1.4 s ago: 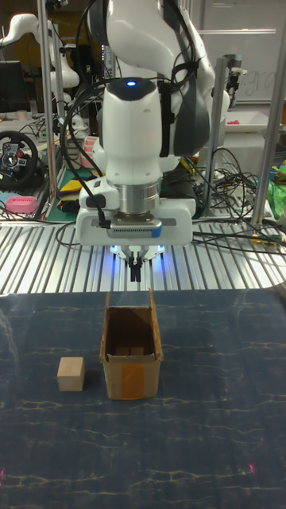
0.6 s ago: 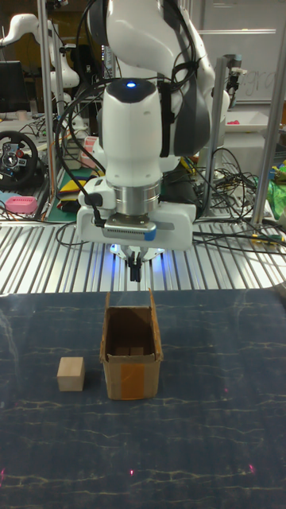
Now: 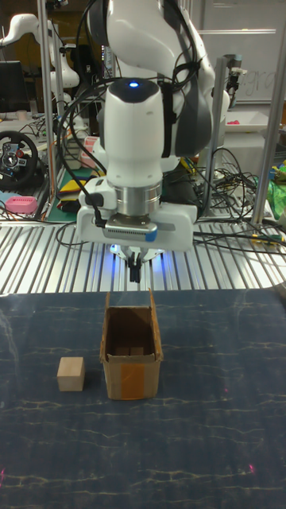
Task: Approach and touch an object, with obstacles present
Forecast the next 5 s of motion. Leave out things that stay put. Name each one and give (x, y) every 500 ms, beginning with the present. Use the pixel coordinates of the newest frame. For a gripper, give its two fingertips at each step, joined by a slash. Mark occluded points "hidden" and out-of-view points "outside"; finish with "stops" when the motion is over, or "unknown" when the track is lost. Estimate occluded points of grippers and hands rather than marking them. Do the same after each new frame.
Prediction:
robot gripper: (132, 281)/(137, 281) (127, 284)/(132, 284) (121, 287)/(126, 287) (116, 289)/(122, 290) (115, 290)/(121, 291) (115, 290)/(121, 291) (115, 289)/(120, 290) (113, 290)/(118, 291) (109, 293)/(114, 294) (95, 299)/(101, 301) (85, 311)/(90, 312)

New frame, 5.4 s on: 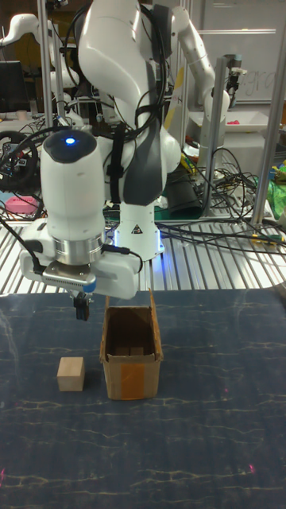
robot gripper: (80, 318)/(85, 320) (75, 328)/(80, 329) (73, 331)/(78, 332) (72, 334)/(76, 336) (70, 337)/(75, 339) (69, 336)/(74, 338) (69, 334)/(73, 337) (67, 332)/(71, 335) (65, 328)/(67, 331) stops

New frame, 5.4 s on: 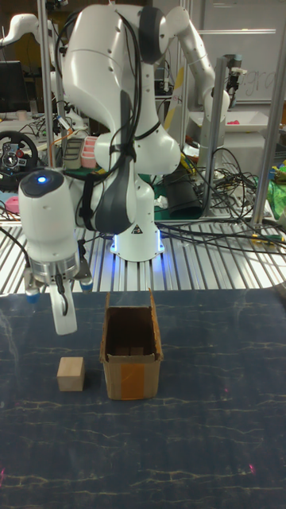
robot gripper: (67, 329)/(67, 333) (68, 334)/(68, 338) (69, 340)/(69, 344) (70, 346)/(70, 350) (71, 347)/(71, 351) (71, 349)/(71, 353) (71, 352)/(71, 356) (69, 346)/(70, 350) (67, 338)/(68, 342) (64, 330)/(67, 334) (62, 320)/(65, 323)

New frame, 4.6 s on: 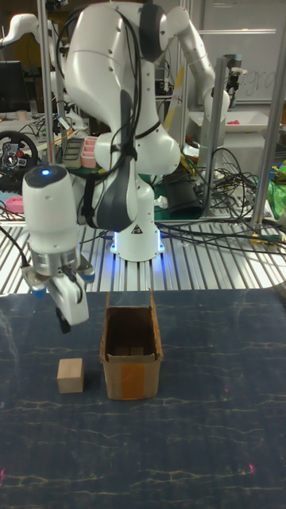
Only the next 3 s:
robot gripper: (64, 329)/(67, 332) (61, 318)/(64, 320) (59, 311)/(63, 313) (57, 305)/(62, 306) (67, 298)/(72, 299) (77, 292)/(82, 293) (87, 285)/(92, 286)

